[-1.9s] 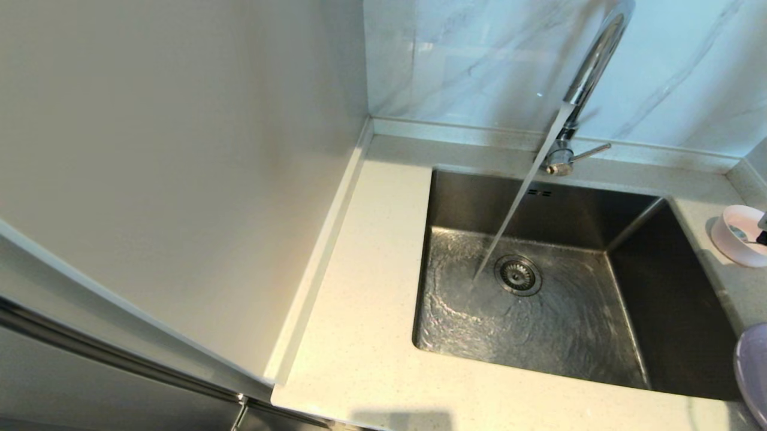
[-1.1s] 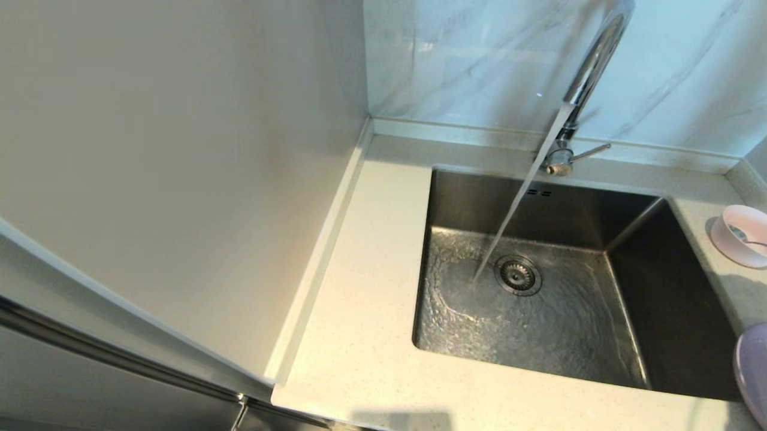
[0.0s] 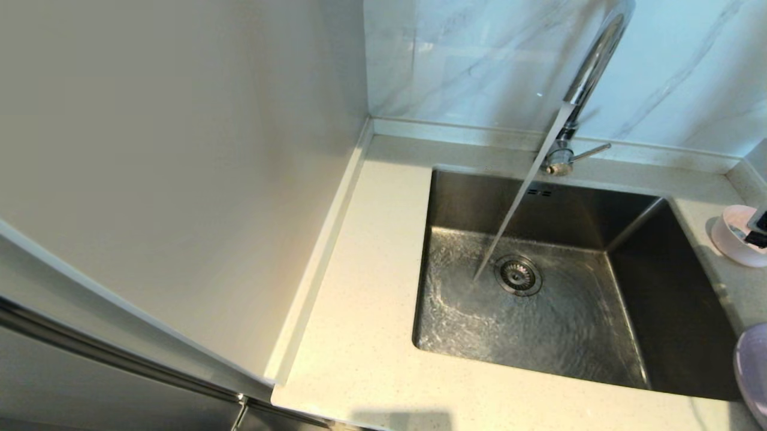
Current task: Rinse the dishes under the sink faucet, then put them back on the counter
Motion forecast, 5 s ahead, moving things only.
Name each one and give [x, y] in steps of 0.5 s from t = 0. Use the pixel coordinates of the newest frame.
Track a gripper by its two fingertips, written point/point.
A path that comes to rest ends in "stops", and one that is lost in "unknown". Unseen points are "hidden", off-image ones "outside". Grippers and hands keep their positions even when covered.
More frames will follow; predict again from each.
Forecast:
pink bowl: [747, 237] [747, 237] [747, 237] [747, 237] [747, 237] [723, 207] stops
metal spoon: [759, 243] [759, 243] [759, 243] [759, 243] [759, 242] [764, 214] [766, 184] [732, 187] [644, 231] [573, 308] [555, 318]
robot's right gripper: outside outside outside outside outside outside outside outside [709, 200]/[710, 199] [688, 205]/[689, 203] [689, 197]/[690, 196]

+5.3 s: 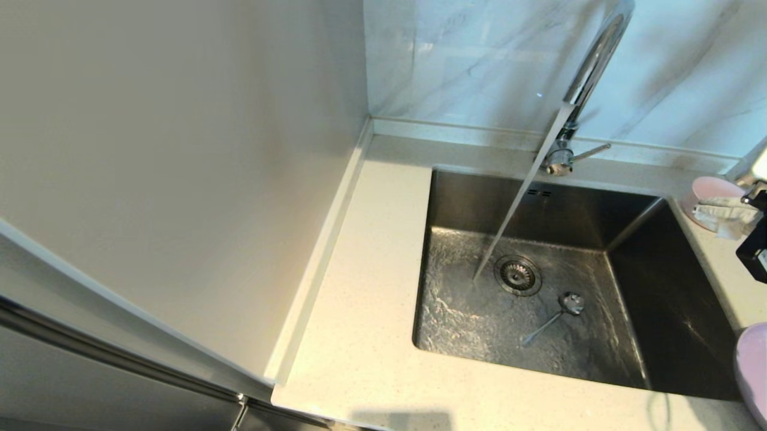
robot's right gripper: [697, 193]/[698, 192] [706, 193]/[707, 192] [737, 192]/[738, 191] outside outside outside [714, 263]/[715, 262] [689, 292]/[690, 291] [638, 294]/[639, 294] [620, 301]/[621, 301] [609, 293]/[610, 293]

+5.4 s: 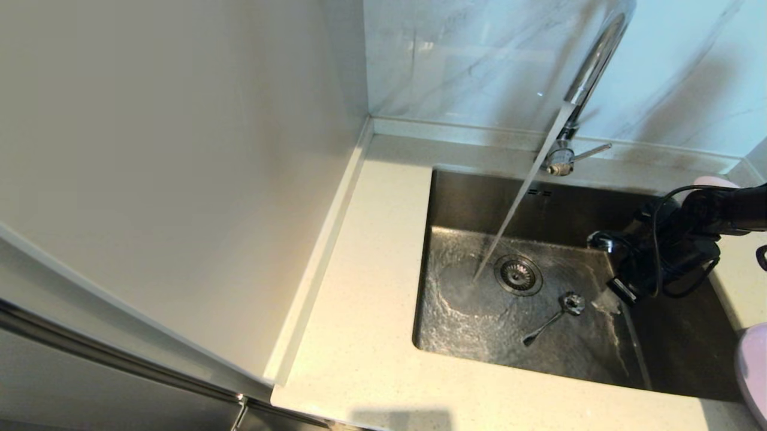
robot's right gripper: [601, 291]/[608, 286] [591, 295]/[607, 282] [581, 295]/[601, 279] [573, 289]/[595, 273] [572, 282]/[594, 263] [584, 287]/[601, 263] [589, 290]/[607, 265] [586, 287]/[605, 261] [586, 292]/[605, 265] [584, 295]/[602, 267] [577, 293]/[595, 264]

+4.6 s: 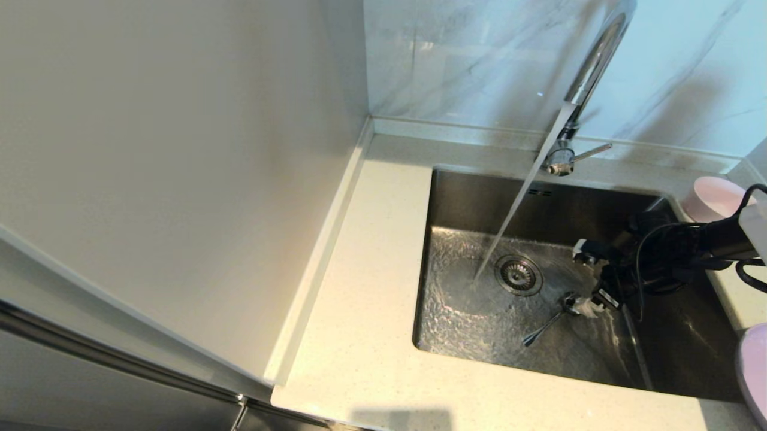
metal spoon: [555, 318] [555, 318] [555, 318] [555, 318] [555, 318] [555, 318] [555, 318] [555, 318] [554, 319] [551, 315] [550, 290]
robot's right gripper: [581, 294]/[600, 266] [575, 293]/[593, 264] [569, 286]/[588, 257] [578, 288]/[594, 258] [586, 300]/[599, 269] [582, 301]/[595, 270] [577, 297]/[590, 266] [574, 299]/[587, 269] [574, 296]/[583, 273] [577, 285]/[577, 284] [577, 277]/[577, 277]

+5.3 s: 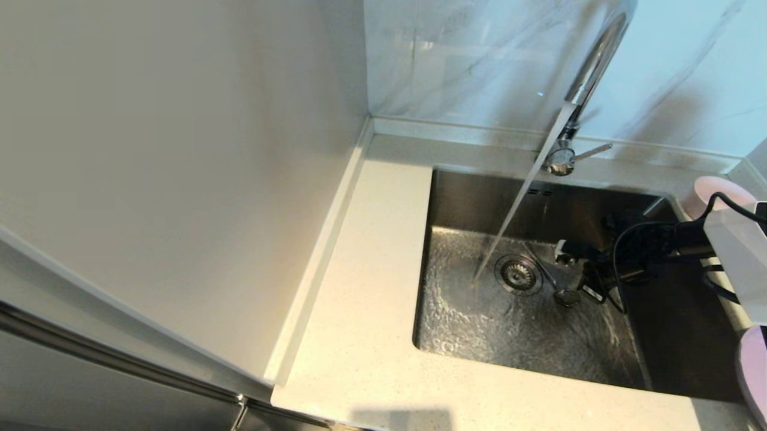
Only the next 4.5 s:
robot's right gripper: [578, 273]/[578, 272] [579, 258]/[581, 256] [573, 263]/[589, 248] [567, 270]/[590, 252] [552, 270]/[581, 254] [550, 267]/[579, 250] [550, 271]/[579, 254] [548, 273]/[577, 255] stops

